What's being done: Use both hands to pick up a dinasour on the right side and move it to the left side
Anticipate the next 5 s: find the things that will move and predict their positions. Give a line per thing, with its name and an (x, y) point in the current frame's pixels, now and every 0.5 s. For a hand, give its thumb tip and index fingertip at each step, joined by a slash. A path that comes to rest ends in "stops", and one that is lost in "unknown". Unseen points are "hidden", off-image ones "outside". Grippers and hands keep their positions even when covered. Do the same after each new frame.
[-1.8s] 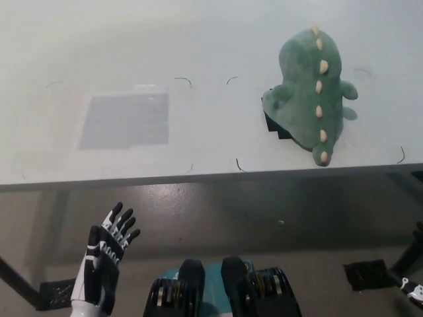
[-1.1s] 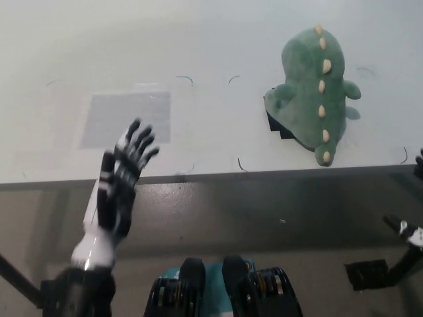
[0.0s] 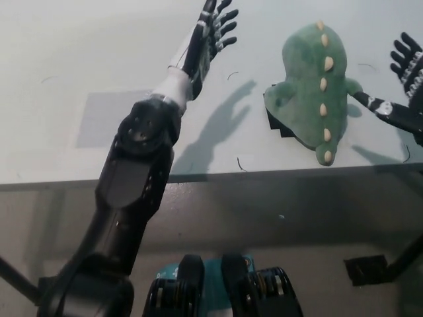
green plush dinosaur: (311, 93) (311, 93) (311, 93) (314, 92) (315, 91) (312, 90) (308, 87) (303, 86) (301, 86) (285, 88) (241, 87)
left robot hand: (213, 0)/(230, 0) (212, 1)/(235, 0) (229, 0)/(241, 18) (238, 36)/(245, 57) (240, 58)/(245, 78) (244, 61)/(248, 81) (266, 63)/(270, 81) (271, 63)/(275, 81) (271, 62)/(275, 81) (256, 65)/(261, 81) (210, 64)/(218, 81)
right robot hand: (355, 94)/(403, 34) (338, 51)/(379, 0) (333, 71)/(372, 25) (335, 94)/(371, 60) (334, 98)/(369, 69) (329, 96)/(365, 66) (302, 96)/(343, 59) (288, 93)/(331, 56) (283, 93)/(327, 58) (267, 98)/(310, 65) (224, 103)/(265, 65)

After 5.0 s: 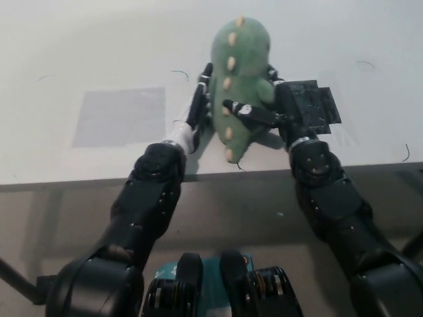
green plush dinosaur: (241, 87) (197, 92) (166, 100) (138, 115) (128, 120) (128, 110) (130, 106) (134, 106) (140, 105) (145, 104) (146, 106)
left robot hand: (210, 64)/(218, 81) (162, 72)/(173, 86) (128, 81)/(140, 95) (90, 97)/(102, 113) (79, 102)/(90, 119) (82, 88)/(93, 106) (86, 81)/(96, 100) (79, 77)/(92, 90) (45, 89)/(65, 89) (13, 126)/(38, 117) (26, 161)/(52, 144)
right robot hand: (224, 103)/(265, 65) (182, 116)/(222, 71) (154, 133)/(190, 78) (132, 154)/(164, 96) (125, 159)/(154, 101) (127, 147)/(154, 91) (129, 142)/(157, 87) (137, 139)/(163, 83) (163, 122)/(187, 66) (196, 105)/(223, 45) (243, 130)/(272, 65)

